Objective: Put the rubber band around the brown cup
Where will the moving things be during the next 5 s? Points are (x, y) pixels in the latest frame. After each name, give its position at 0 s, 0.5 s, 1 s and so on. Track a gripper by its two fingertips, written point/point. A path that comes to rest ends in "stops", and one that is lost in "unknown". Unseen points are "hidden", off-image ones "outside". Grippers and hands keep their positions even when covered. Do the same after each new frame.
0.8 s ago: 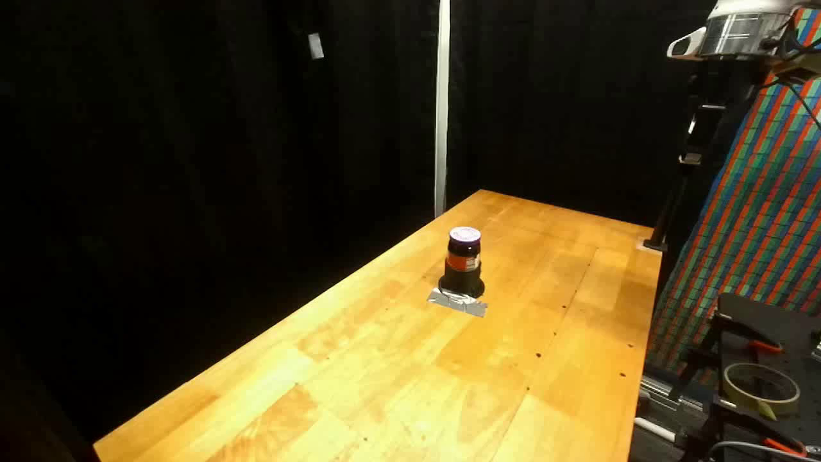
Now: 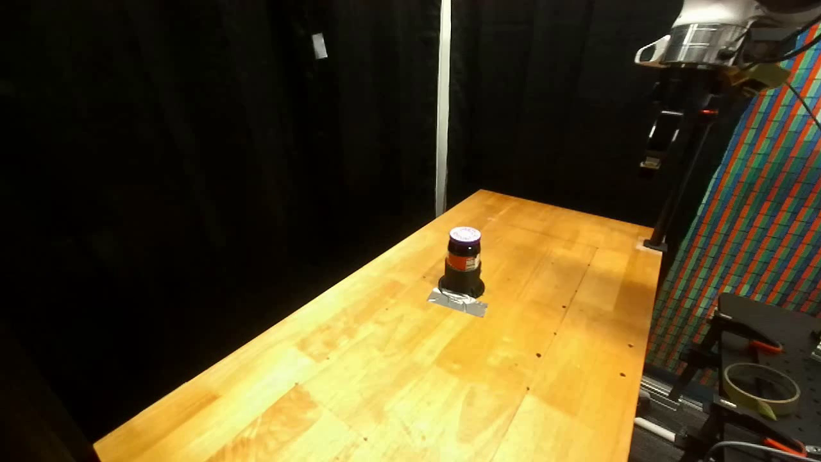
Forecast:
rubber band: (653, 163) (569, 188) (485, 213) (447, 223) (443, 229) (451, 234) (459, 239) (465, 244) (470, 248) stops
gripper: (649, 172)/(646, 180) (558, 192)/(550, 202) (492, 212)/(476, 225) (452, 220)/(434, 237) (457, 223)/(439, 242) (466, 230)/(449, 252) (474, 235)/(458, 257) (478, 235)/(466, 258) (487, 238)/(475, 260) (491, 242)/(481, 264) (487, 256)/(483, 265)

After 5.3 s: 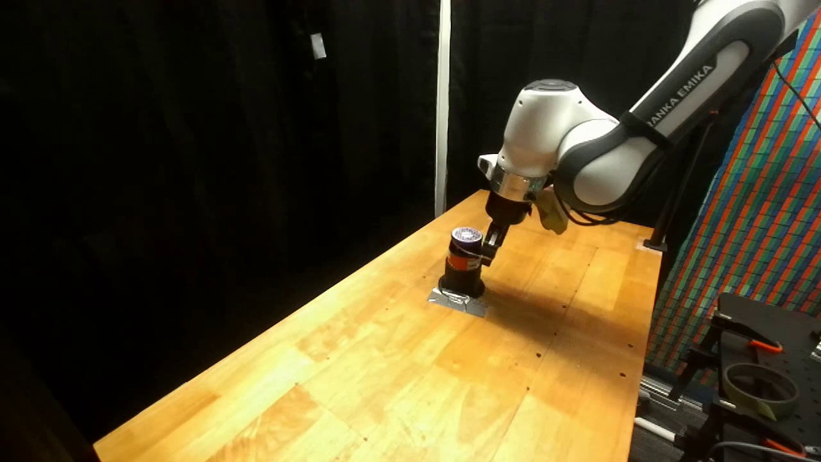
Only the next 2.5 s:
gripper: (487, 259)/(484, 264) (489, 247)/(486, 252) (498, 264)/(495, 269) (504, 263)/(501, 268) (512, 264)/(508, 269) (517, 252)/(512, 259)

